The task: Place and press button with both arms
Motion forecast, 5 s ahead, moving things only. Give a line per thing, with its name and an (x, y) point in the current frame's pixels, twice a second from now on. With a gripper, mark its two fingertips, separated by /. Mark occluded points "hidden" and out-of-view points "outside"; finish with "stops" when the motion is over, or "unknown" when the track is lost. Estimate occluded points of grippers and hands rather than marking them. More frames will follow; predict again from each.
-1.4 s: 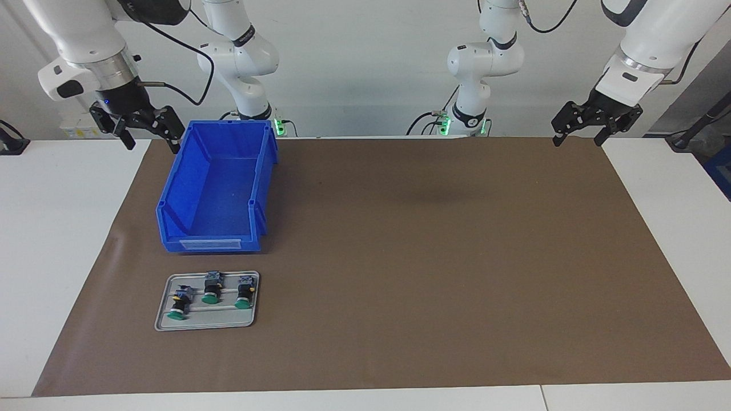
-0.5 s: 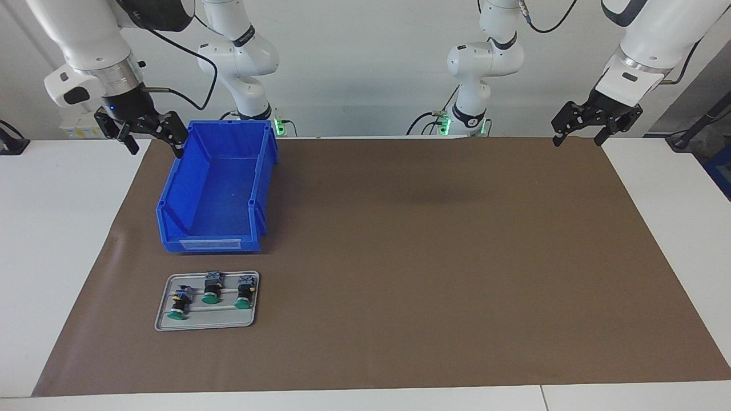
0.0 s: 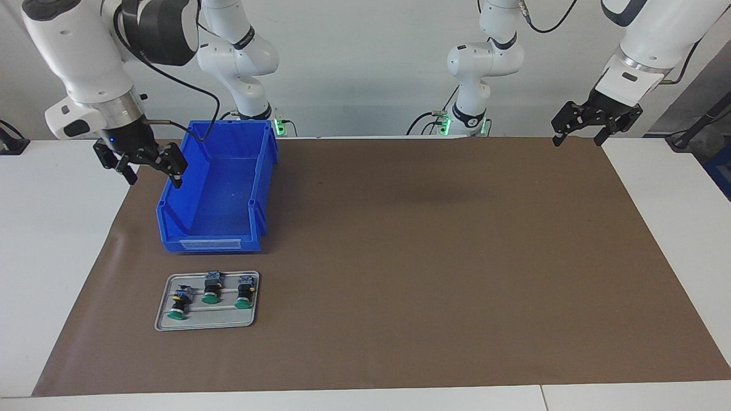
green-capped push button: (211, 288) (211, 288) (211, 288) (211, 288) (211, 288) (210, 290) (202, 281) (276, 262) (350, 246) (390, 239) (392, 234)
robot's right gripper: (135, 187)/(177, 191) (147, 258)/(188, 260) (182, 292)/(219, 292) (194, 285)/(228, 284) (201, 283)/(225, 283) (203, 287)/(218, 287) (199, 270)/(215, 275) (292, 253)/(299, 265) (370, 234)/(374, 246) (395, 236)/(396, 247) (394, 227)/(394, 238)

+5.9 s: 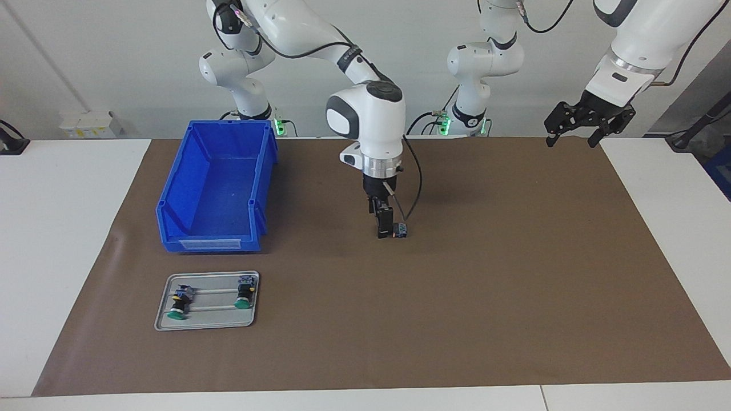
robot's left gripper: (553, 143)/(592, 142) (515, 161)/(557, 170) (471, 166)/(503, 186) (427, 185)/(447, 208) (394, 199)/(406, 223) (375, 203)/(383, 226) (378, 212)/(386, 235) (376, 222)/(382, 241) (378, 228)/(381, 239) (380, 233)/(385, 245) (383, 233)/(389, 246)
robot's right gripper: (374, 214)/(383, 237) (285, 210)/(305, 233) (192, 180)/(224, 196) (144, 156)/(186, 162) (148, 157)/(189, 163) (147, 144)/(189, 150) stops

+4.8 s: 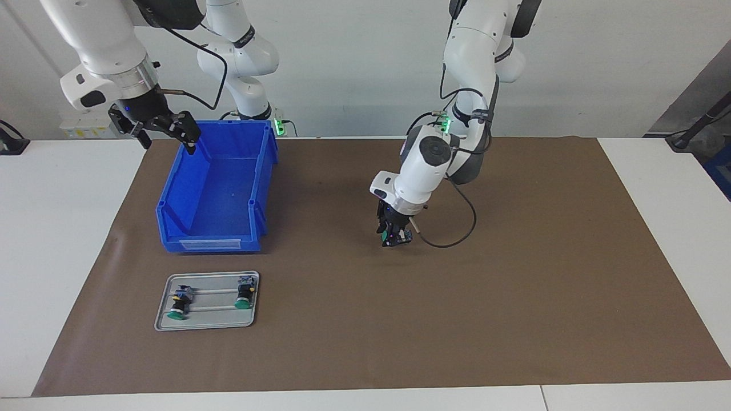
robot's left gripper: (382, 235)/(388, 247) (384, 231)/(389, 243) (385, 228)/(390, 241) (383, 226)/(389, 239) (394, 225)/(399, 238) (402, 226)/(407, 239) (404, 218)/(414, 240) (416, 218)/(427, 241) (434, 210)/(447, 232) (449, 209)/(455, 215) (452, 212)/(452, 212)

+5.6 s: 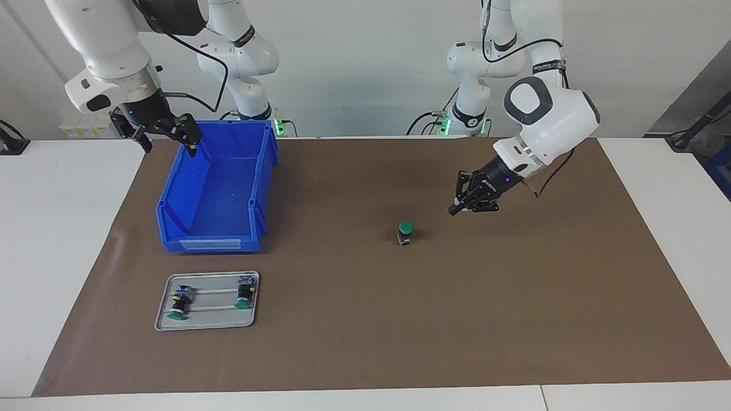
robot's left gripper: (452, 212)/(453, 212) (450, 211)/(453, 213) (450, 211)/(453, 213) (448, 216)/(451, 217) (437, 220)/(439, 221) (417, 215)/(417, 215) (407, 224)/(408, 224) (405, 232)/(406, 232) (405, 234)/(406, 234) (409, 221)/(415, 221) (457, 211)/(490, 213)

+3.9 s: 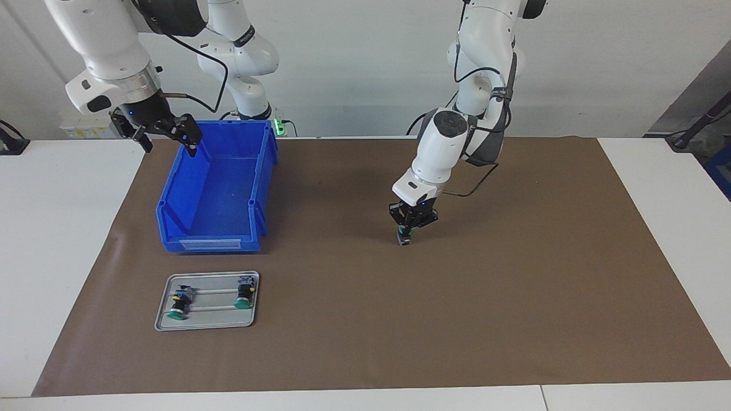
robot's left gripper: (405, 234)/(405, 234) (408, 224)/(409, 224) (441, 215)/(467, 216) (518, 193)/(555, 195) (552, 151)/(593, 152) (544, 148)/(584, 149) stops
robot's right gripper: (151, 149)/(192, 153) (151, 149)/(192, 153) (155, 152)/(198, 156) (224, 165)/(265, 168) (322, 192)/(358, 197) (379, 213)/(413, 216) (391, 233)/(423, 235) (392, 230)/(423, 232) (392, 230)/(419, 231) (395, 232)/(416, 233) (398, 233)/(415, 234)

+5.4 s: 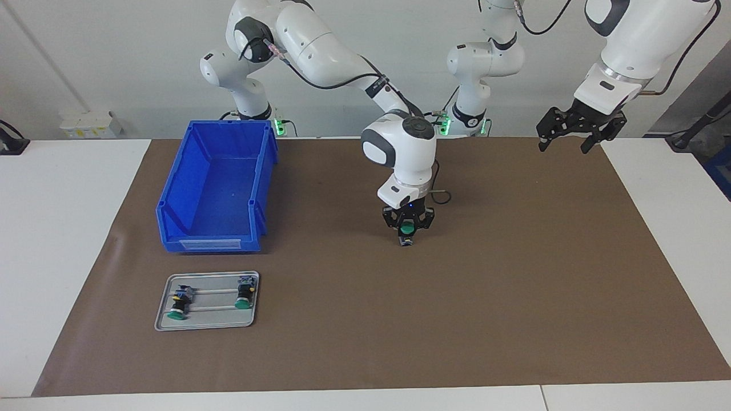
green-capped push button: (407, 234) (397, 233) (326, 217) (232, 198) (215, 198) (212, 202) (215, 210) (204, 229) stops
robot's right gripper: (399, 235)/(411, 235) (383, 231)/(396, 233) (296, 213)/(311, 215) (218, 195)/(232, 195) (209, 197)/(221, 197) (210, 208)/(221, 208) (211, 213)/(224, 212) (199, 207)/(233, 206) (179, 185)/(217, 186) (138, 146)/(180, 149) (135, 152)/(176, 156)

